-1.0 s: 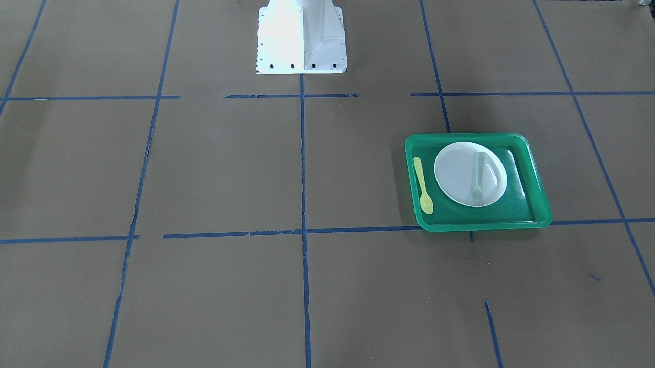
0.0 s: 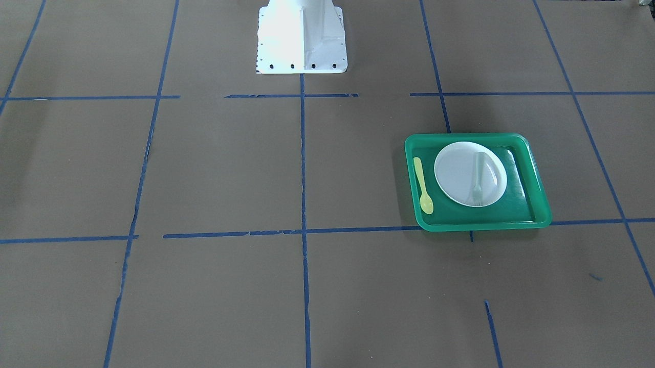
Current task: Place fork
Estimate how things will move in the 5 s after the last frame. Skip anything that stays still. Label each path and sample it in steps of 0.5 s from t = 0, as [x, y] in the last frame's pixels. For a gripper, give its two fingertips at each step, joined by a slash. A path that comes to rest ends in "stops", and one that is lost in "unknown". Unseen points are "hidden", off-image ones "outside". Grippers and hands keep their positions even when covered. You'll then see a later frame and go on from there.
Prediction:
robot's left gripper: outside outside outside/[620, 156] [580, 180]/[541, 172] [526, 180]/[492, 173] [499, 176]/[471, 170] [491, 175]/[472, 171] [488, 175]/[473, 172] [486, 175]/[475, 173] stops

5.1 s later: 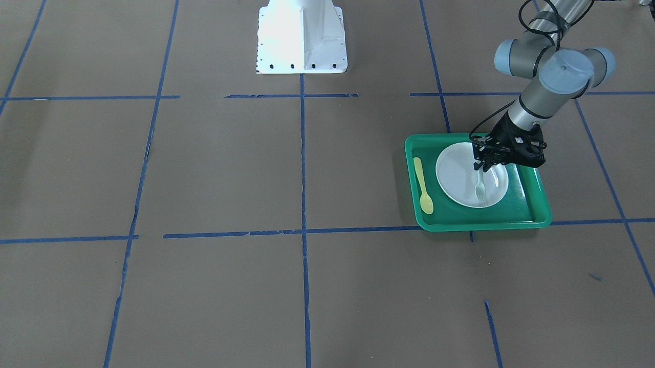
pale green plastic fork: [480, 178] [515, 179] [529, 180] [530, 181] [524, 184] stops
robot's left gripper: [483, 171]/[477, 169] [516, 172]/[510, 171] [532, 173]/[526, 172] [530, 173]/[524, 173] [535, 174]/[519, 173] [548, 168]/[517, 166] [606, 164]/[572, 159] outside/[653, 140] outside stops

